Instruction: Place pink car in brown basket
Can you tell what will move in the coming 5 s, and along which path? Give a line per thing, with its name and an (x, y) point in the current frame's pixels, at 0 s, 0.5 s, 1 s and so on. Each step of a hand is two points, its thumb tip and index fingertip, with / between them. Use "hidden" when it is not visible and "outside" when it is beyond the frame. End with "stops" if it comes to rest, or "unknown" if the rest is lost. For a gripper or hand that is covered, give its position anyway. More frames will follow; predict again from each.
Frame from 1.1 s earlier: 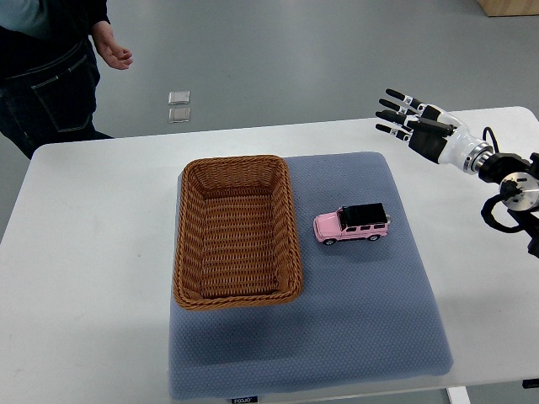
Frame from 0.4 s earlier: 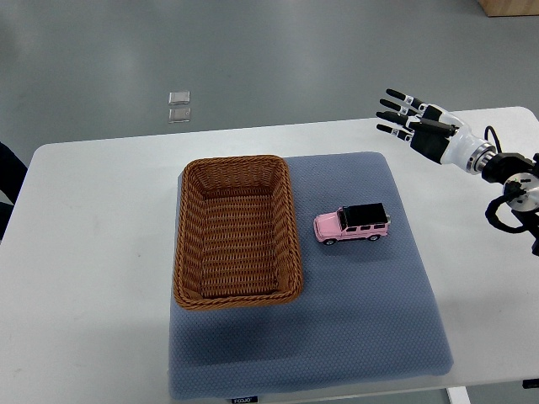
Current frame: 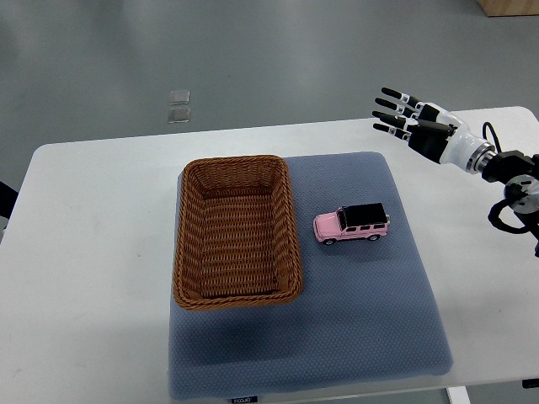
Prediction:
pink toy car with black roof: (351, 224) (351, 224) (351, 224) (351, 224) (351, 222) (350, 210) (340, 195) (284, 166) (257, 199) (240, 221) (239, 224)
black and white robot hand (right): (408, 128)/(382, 89) (367, 155)/(354, 107) (377, 215)/(335, 172) (372, 231)/(341, 182) (372, 232)/(345, 190) (371, 220)/(348, 185) (361, 203)/(342, 175) (305, 176)/(286, 142) (279, 204)/(253, 161) (276, 190)/(257, 140) (307, 139)/(305, 90)

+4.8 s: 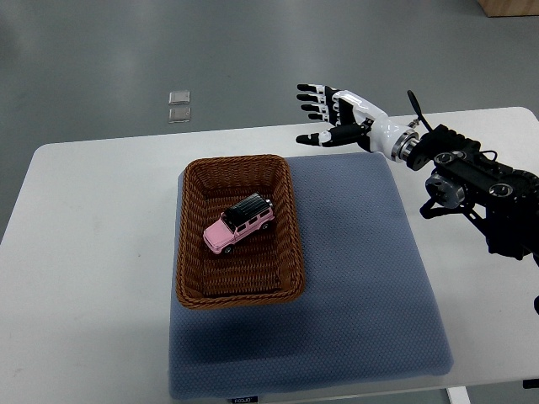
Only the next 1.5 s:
black and white robot hand (right): (296, 140)/(297, 87) (326, 139)/(320, 96) (356, 138)/(343, 106) (374, 138)/(357, 112)

